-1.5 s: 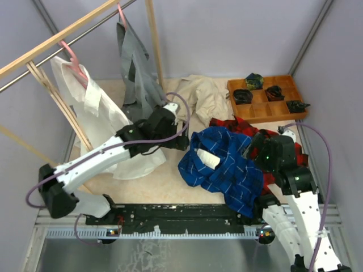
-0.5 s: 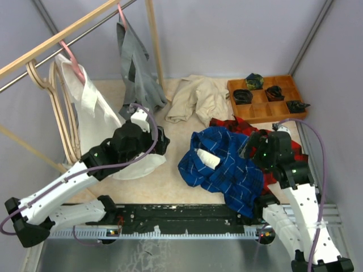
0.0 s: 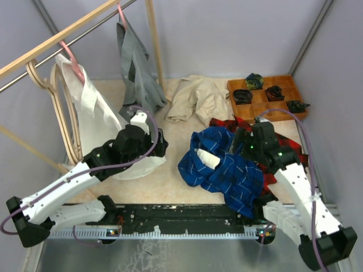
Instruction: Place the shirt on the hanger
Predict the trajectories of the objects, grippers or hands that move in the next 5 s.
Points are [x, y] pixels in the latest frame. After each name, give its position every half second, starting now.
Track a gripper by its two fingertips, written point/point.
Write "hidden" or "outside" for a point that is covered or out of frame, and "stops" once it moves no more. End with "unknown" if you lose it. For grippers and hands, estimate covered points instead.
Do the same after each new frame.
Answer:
blue plaid shirt: [224, 167] [224, 167] [224, 168] [224, 168] [224, 168] [221, 165] [209, 151] [203, 173] stops
robot's left gripper: [147, 140]/[167, 143] [158, 142]/[177, 144] [178, 151]/[196, 153] [186, 154]/[201, 154] [191, 153]/[197, 153] [180, 130]/[180, 130] [180, 77]/[180, 77] [196, 123]/[198, 125] [176, 127]/[193, 138] [161, 142]/[178, 150] [158, 144]/[175, 151]
robot's right gripper: [228, 149]/[247, 155] [233, 146]/[234, 146] [232, 149]/[245, 152] [235, 148]/[251, 152] [233, 150]/[250, 154] [234, 149]/[253, 154] [241, 146]/[260, 152] [243, 146]/[262, 153] [232, 145]/[251, 147] [209, 147]/[227, 140] [200, 164]/[211, 142]

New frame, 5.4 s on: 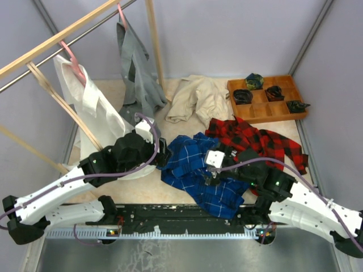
robot's left gripper: [155, 146]/[173, 152] [154, 148]/[172, 154] [151, 147]/[170, 152] [147, 149]/[165, 152] [152, 155]/[169, 156] [165, 165]/[183, 168] [159, 164]/[172, 164] [159, 157]/[165, 157] [163, 171]/[174, 170] [163, 166]/[183, 165] [167, 163]/[172, 162]
robot's right gripper: [201, 173]/[208, 150] [203, 165]/[210, 147] [197, 146]/[197, 146] [203, 141]/[203, 141] [203, 143]/[203, 143] [199, 145]/[199, 145] [200, 145]/[200, 145] [200, 148]/[200, 148] stops

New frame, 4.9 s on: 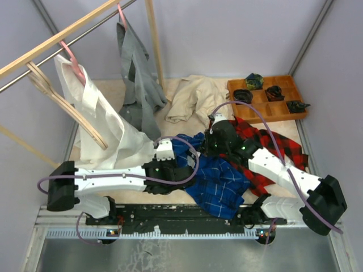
blue plaid shirt: [204, 175] [204, 175] [209, 142] [212, 115] [208, 132] [204, 161] [202, 163] [196, 159] stops
beige hanger: [65, 105] [65, 105] [65, 105] [65, 105] [65, 105] [65, 105] [65, 105] [65, 105] [62, 107] [57, 110] [57, 111]
robot's left gripper: [167, 163]/[172, 162] [170, 149]/[170, 149] [183, 95]/[183, 95] [187, 54]/[187, 54] [182, 86]/[182, 86] [185, 151]/[185, 151] [173, 154]/[173, 154] [141, 149]/[141, 149] [132, 150]/[132, 150] [140, 151]/[140, 151] [142, 151]/[142, 151]
robot's right gripper: [200, 149]/[200, 149] [204, 146]/[204, 146] [218, 86]/[218, 86] [233, 21]/[233, 21] [225, 65]/[225, 65] [217, 136]/[217, 136] [205, 150]/[211, 148] [221, 139]/[229, 138] [230, 132]/[236, 133] [219, 125]/[234, 126] [218, 129]/[228, 129]

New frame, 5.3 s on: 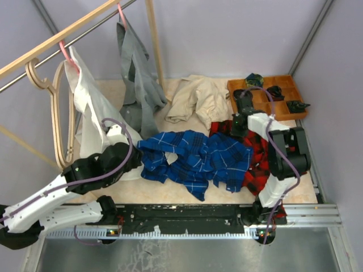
red and black plaid shirt: [256, 151] [264, 146] [277, 144] [286, 148] [287, 153] stops
beige hanger: [58, 110] [61, 108] [63, 106] [64, 105] [65, 105] [63, 105] stops
robot's left gripper: [142, 152]/[142, 152] [143, 152]/[143, 152] [144, 152]/[144, 152] [154, 154]/[154, 154] [162, 152]/[162, 152] [165, 150]/[165, 150] [162, 148]/[162, 148] [164, 148]/[164, 148] [164, 148]/[164, 148] [165, 149]/[165, 149] [164, 142]/[164, 142]
robot's right gripper: [234, 137]/[234, 137] [282, 121]/[282, 121] [321, 95]/[321, 95] [283, 118]/[295, 128] [256, 111]/[267, 124] [217, 125]/[233, 130] [205, 148]/[222, 147] [199, 162]/[216, 158] [193, 154]/[209, 150] [191, 146]/[202, 143] [200, 128]/[200, 128]

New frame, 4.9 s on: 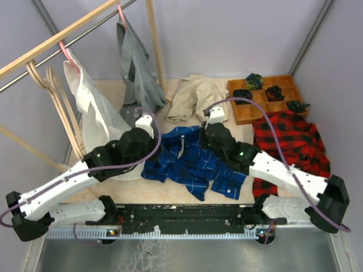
blue plaid shirt: [195, 161] [204, 125] [203, 126] [201, 133] [205, 127] [215, 124] [206, 169] stops
robot's left gripper: [162, 146]/[162, 146] [167, 86]/[167, 86] [171, 64]/[171, 64] [185, 126]/[185, 126] [180, 73]/[180, 73] [175, 90]/[175, 90] [180, 158]/[180, 158] [175, 148]/[190, 152] [167, 151]/[185, 154] [165, 151]/[183, 155] [163, 155]/[179, 161]
robot's right gripper: [200, 133]/[200, 133] [228, 55]/[228, 55] [240, 39]/[240, 39] [224, 102]/[224, 102] [252, 53]/[252, 53] [236, 71]/[236, 71] [224, 145]/[224, 145] [212, 143]/[232, 145] [212, 158]/[231, 158] [214, 153]/[232, 150] [214, 139]/[233, 139]

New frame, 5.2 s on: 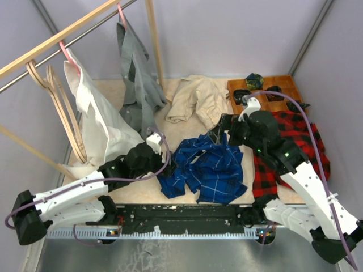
robot's left gripper: [162, 158]/[177, 165] [159, 161]/[174, 167] [158, 161]/[172, 167] [159, 160]/[173, 167] [160, 161]/[173, 168] [160, 162]/[173, 169] stops
robot's right gripper: [209, 132]/[227, 131] [162, 124]/[180, 117] [105, 137]/[122, 128] [75, 141]/[90, 132] [72, 143]/[85, 136] [73, 142]/[85, 135] [80, 140]/[92, 133] [87, 137]/[95, 133] [90, 134]/[91, 133] [88, 134]/[93, 129] [91, 134]/[103, 124]

